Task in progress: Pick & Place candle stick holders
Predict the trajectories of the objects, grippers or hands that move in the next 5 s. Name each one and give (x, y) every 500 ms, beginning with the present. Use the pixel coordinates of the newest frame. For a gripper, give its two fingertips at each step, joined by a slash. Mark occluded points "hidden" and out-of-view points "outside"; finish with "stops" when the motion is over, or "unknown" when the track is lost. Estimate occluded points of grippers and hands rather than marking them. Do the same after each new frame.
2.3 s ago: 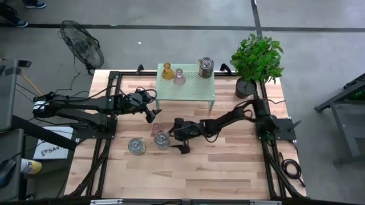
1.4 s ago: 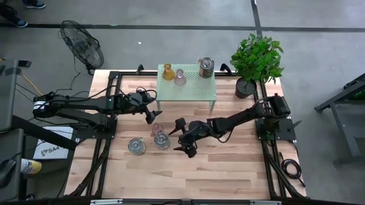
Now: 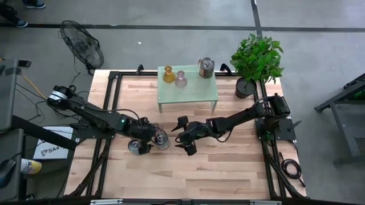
silver tin can: (162, 141) (165, 143) (169, 144) (169, 145) (167, 146) (165, 147) (163, 147) (162, 147) (164, 145) (177, 140) (192, 122)
robot's left gripper: (152, 131)/(153, 146) (157, 139)/(157, 153) (162, 140)/(162, 155) (164, 140)/(164, 155) (166, 140)/(166, 155) (166, 140)/(166, 154) (166, 140)/(166, 155) (166, 140)/(166, 155) (164, 135)/(165, 151) (160, 128)/(162, 144) (157, 124)/(162, 140)
robot's right gripper: (175, 145)/(171, 131) (175, 145)/(171, 131) (180, 147)/(178, 134) (178, 150)/(178, 137) (172, 154)/(171, 139) (167, 158)/(166, 143) (160, 160)/(159, 145) (160, 159)/(160, 145) (162, 158)/(162, 144) (173, 148)/(175, 135) (184, 127)/(191, 115)

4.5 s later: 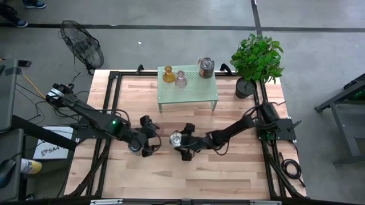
silver tin can: (177, 140) (192, 122) (197, 101) (202, 89) (205, 82) (206, 81) (203, 81) (199, 81) (196, 80) (194, 78) (193, 78)
robot's right gripper: (173, 148)/(175, 135) (184, 127)/(191, 115) (189, 105)/(199, 96) (194, 90)/(205, 84) (197, 87)/(208, 81) (198, 84)/(210, 79) (193, 86)/(204, 80) (190, 87)/(200, 80) (187, 87)/(196, 79) (187, 82)/(197, 75) (185, 83)/(196, 77)

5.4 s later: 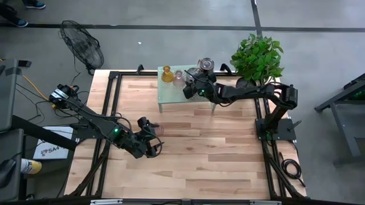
robot's left gripper: (159, 126)/(164, 142) (159, 126)/(164, 142) (159, 126)/(164, 142) (159, 126)/(164, 142) (159, 126)/(164, 142) (159, 126)/(164, 142) (159, 126)/(164, 142) (159, 126)/(164, 142) (159, 128)/(163, 144) (157, 142)/(156, 158) (137, 144)/(140, 159)
robot's right gripper: (186, 81)/(197, 75) (185, 82)/(196, 75) (187, 82)/(199, 74) (187, 85)/(198, 77) (187, 86)/(199, 78) (187, 85)/(199, 77) (189, 84)/(201, 76) (196, 92)/(208, 83) (198, 111)/(208, 99) (199, 128)/(207, 113) (202, 136)/(209, 122)

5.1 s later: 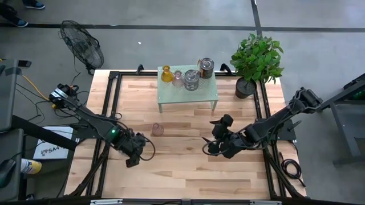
robot's left gripper: (136, 144)/(139, 159) (129, 143)/(134, 157) (117, 137)/(123, 151) (107, 139)/(114, 153) (106, 141)/(112, 156) (109, 144)/(116, 156) (121, 144)/(125, 157) (129, 143)/(132, 158) (132, 144)/(134, 158) (129, 146)/(131, 161) (130, 147)/(132, 160)

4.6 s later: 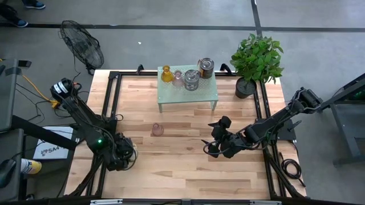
tin can with pale label: (129, 151) (130, 152) (135, 153) (145, 154) (155, 155) (166, 154) (171, 152) stops
robot's left gripper: (129, 146)/(131, 161) (130, 148)/(132, 161) (134, 148)/(135, 162) (146, 149)/(145, 163) (156, 149)/(154, 163) (168, 146)/(165, 161) (172, 144)/(170, 159) stops
robot's right gripper: (202, 140)/(208, 125) (202, 140)/(208, 125) (199, 142)/(206, 128) (185, 161)/(187, 145) (177, 165)/(177, 149) (173, 163)/(174, 146) (171, 160)/(172, 144) (164, 165)/(163, 149) (163, 164)/(163, 148) stops

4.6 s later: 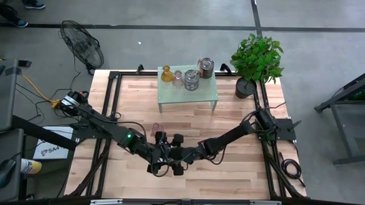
tin can with pale label: (169, 153) (169, 152) (170, 150) (177, 143) (194, 128) (213, 117) (216, 104) (215, 94) (213, 89) stops
robot's left gripper: (173, 144)/(170, 159) (172, 144)/(169, 160) (169, 141)/(166, 158) (161, 137)/(160, 154) (157, 132)/(156, 148) (159, 131)/(159, 147) (160, 129)/(161, 144) (161, 129)/(161, 144) (167, 126)/(165, 141) (173, 126)/(169, 141) (171, 119)/(168, 134)
robot's right gripper: (162, 163)/(163, 148) (163, 161)/(164, 147) (166, 156)/(168, 142) (170, 153)/(174, 139) (190, 132)/(198, 121) (207, 119)/(218, 110) (205, 105)/(216, 96) (203, 97)/(210, 87) (202, 93)/(208, 83) stops

